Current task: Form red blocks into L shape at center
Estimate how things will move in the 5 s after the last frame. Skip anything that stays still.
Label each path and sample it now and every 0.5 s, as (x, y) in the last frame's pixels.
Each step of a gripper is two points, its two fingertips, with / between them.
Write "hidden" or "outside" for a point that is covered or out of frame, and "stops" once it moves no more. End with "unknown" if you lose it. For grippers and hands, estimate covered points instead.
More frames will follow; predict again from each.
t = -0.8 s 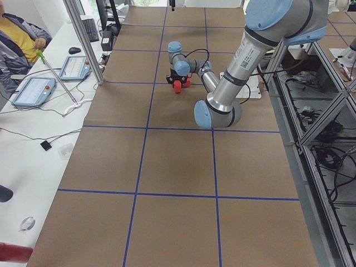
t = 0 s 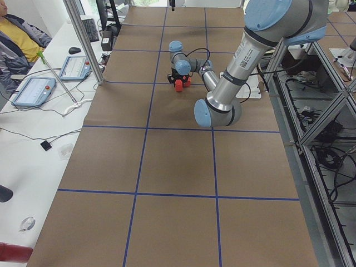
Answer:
robot's left gripper: (175, 87)/(182, 86) (175, 86)/(182, 86) (175, 86)/(182, 86) (175, 87)/(182, 87) (175, 87)/(182, 87) (173, 86)/(183, 86) (165, 81)/(178, 80) (151, 103)/(164, 98) (153, 150)/(161, 138) (161, 184)/(167, 165) (169, 193)/(174, 173)
robot's right gripper: (174, 12)/(172, 7) (174, 12)/(172, 7) (174, 12)/(171, 7) (173, 12)/(171, 7) (173, 12)/(171, 7) (173, 12)/(171, 7) (173, 12)/(171, 7) (173, 12)/(171, 7) (175, 10)/(174, 5) (177, 8)/(176, 3) (178, 8)/(178, 3)

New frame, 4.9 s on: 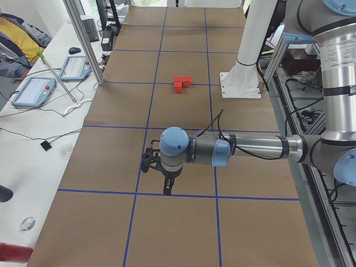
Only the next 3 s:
robot's left gripper: (168, 191)/(173, 171) (171, 198)/(175, 178) (169, 199)/(174, 179) stops
robot's right gripper: (178, 8)/(177, 3) (179, 6)/(179, 1) (181, 2)/outside (184, 2)/outside stops

